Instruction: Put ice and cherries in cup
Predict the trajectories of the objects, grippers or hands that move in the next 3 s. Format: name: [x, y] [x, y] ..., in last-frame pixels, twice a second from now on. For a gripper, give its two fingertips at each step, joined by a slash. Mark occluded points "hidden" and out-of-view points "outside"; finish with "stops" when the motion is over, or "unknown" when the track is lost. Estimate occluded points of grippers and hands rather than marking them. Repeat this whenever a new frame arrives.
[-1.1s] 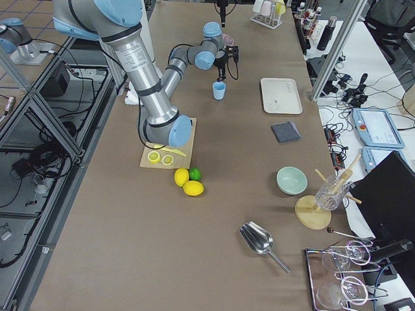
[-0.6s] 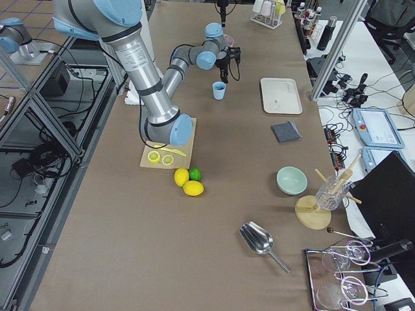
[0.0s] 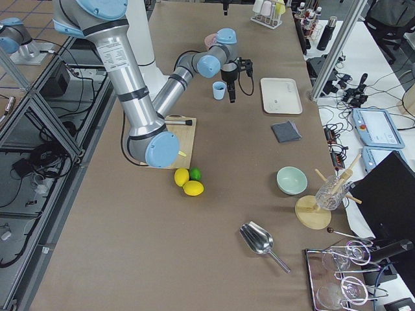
robot's left gripper: [227, 10]/[225, 16] outside/[221, 4] outside/[217, 1] stops
robot's right gripper: [230, 90]/[232, 103] [233, 123]/[239, 137] [228, 162]/[237, 180] [219, 179]/[227, 200] stops

